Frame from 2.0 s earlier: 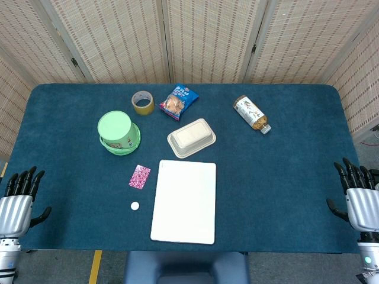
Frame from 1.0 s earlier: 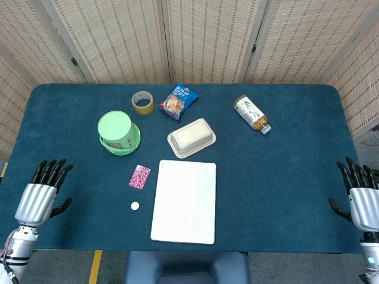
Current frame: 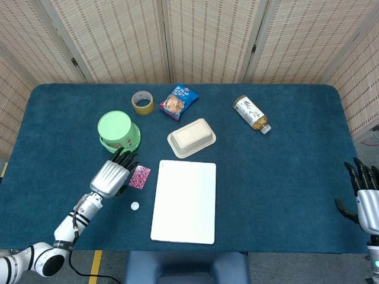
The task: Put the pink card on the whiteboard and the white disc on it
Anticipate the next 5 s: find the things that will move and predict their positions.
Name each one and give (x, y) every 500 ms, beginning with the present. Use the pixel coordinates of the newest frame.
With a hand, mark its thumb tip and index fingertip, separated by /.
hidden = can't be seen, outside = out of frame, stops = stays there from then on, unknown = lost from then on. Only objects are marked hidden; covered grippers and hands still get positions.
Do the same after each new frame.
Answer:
pink patterned card: (140, 177) (140, 177) (140, 177) (140, 177) (140, 177) (140, 177) (140, 177) (140, 178) (141, 178) (151, 180) (170, 188)
left robot hand: (127, 186)/(139, 163) (134, 185)/(144, 166) (136, 182)/(145, 164) (137, 181)/(146, 164) (138, 180)/(147, 165) (139, 179)/(147, 166) (140, 179)/(147, 167) (140, 179)/(148, 167) (142, 179)/(148, 167) (151, 181)/(159, 169) (171, 189)/(180, 179)
right robot hand: (336, 200)/(345, 163) (338, 201)/(347, 163) (339, 201)/(348, 164) (339, 202)/(348, 165) (340, 203)/(349, 165) (341, 204)/(351, 166) (342, 204)/(352, 167) (342, 204)/(352, 167) (343, 204)/(353, 167) (344, 204)/(354, 168) (347, 206)/(358, 169)

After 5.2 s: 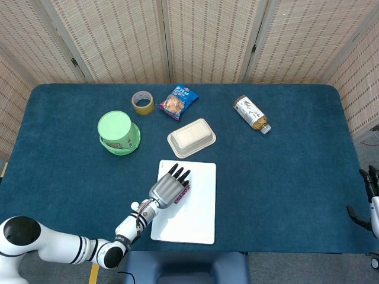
small white disc: (135, 206) (135, 206) hidden (135, 206) (135, 206) (135, 206) (135, 206) (138, 204) (150, 195) hidden hidden
left robot hand: (179, 193)/(188, 182) (178, 192)/(188, 180) (149, 195)/(158, 183) (138, 203)/(145, 192) (137, 205)/(144, 195) (137, 205)/(143, 196) (137, 205)/(142, 196) (140, 203)/(145, 194) (157, 195)/(165, 184) (179, 193)/(188, 183) (185, 193)/(194, 183)
right robot hand: (348, 206)/(360, 170) (348, 206)/(360, 169) (344, 205)/(355, 168) (341, 204)/(351, 168) (341, 205)/(351, 168) (341, 205)/(351, 168) (342, 205)/(352, 168) (342, 205)/(352, 168) (344, 205)/(355, 168) (347, 205)/(358, 169) (350, 207)/(362, 170)

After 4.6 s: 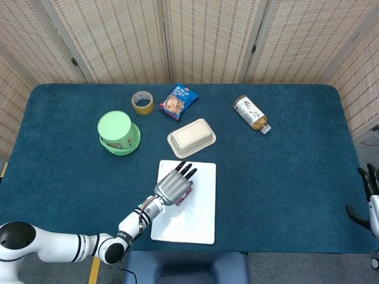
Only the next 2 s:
left robot hand: (183, 193)/(192, 183) (185, 193)/(194, 183) (184, 189)/(194, 176) (132, 174)/(138, 150) (71, 188)/(70, 158)

